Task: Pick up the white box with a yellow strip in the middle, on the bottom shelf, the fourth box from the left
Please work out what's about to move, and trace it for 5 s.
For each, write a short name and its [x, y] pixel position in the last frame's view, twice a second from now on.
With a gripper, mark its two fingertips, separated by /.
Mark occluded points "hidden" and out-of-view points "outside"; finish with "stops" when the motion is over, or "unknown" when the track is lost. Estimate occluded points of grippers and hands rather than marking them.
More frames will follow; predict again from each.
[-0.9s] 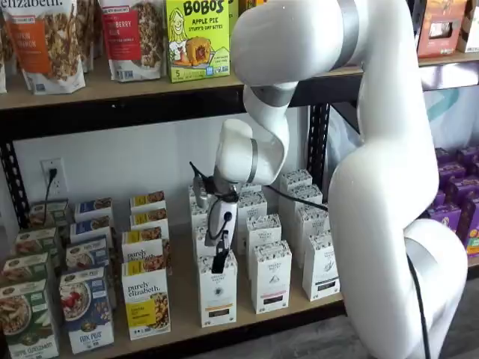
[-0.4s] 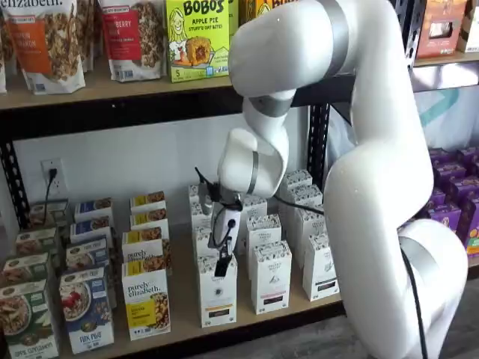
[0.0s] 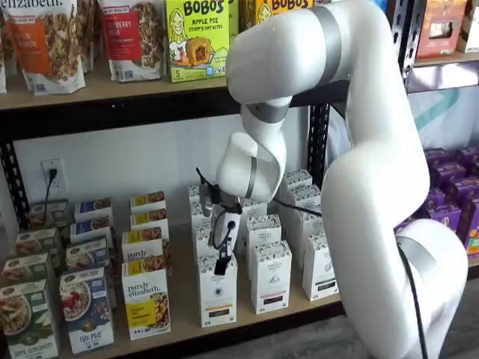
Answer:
gripper: [220, 271]/[214, 246] [222, 268]/[215, 243] [222, 268]/[216, 244] [223, 269]/[216, 246] [224, 273]/[218, 250] [225, 276]/[219, 253] [225, 279]/[219, 256] [224, 278]/[219, 260] stops

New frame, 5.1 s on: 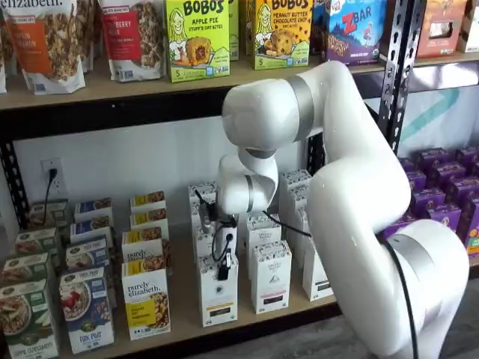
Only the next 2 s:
white box with yellow strip: [219, 289] [220, 292] [221, 296] [223, 302] [225, 305]
gripper: [223, 274]/[219, 261] [224, 276]/[220, 263] [226, 281]/[222, 267] [229, 287]/[225, 273] [232, 291]/[228, 277]

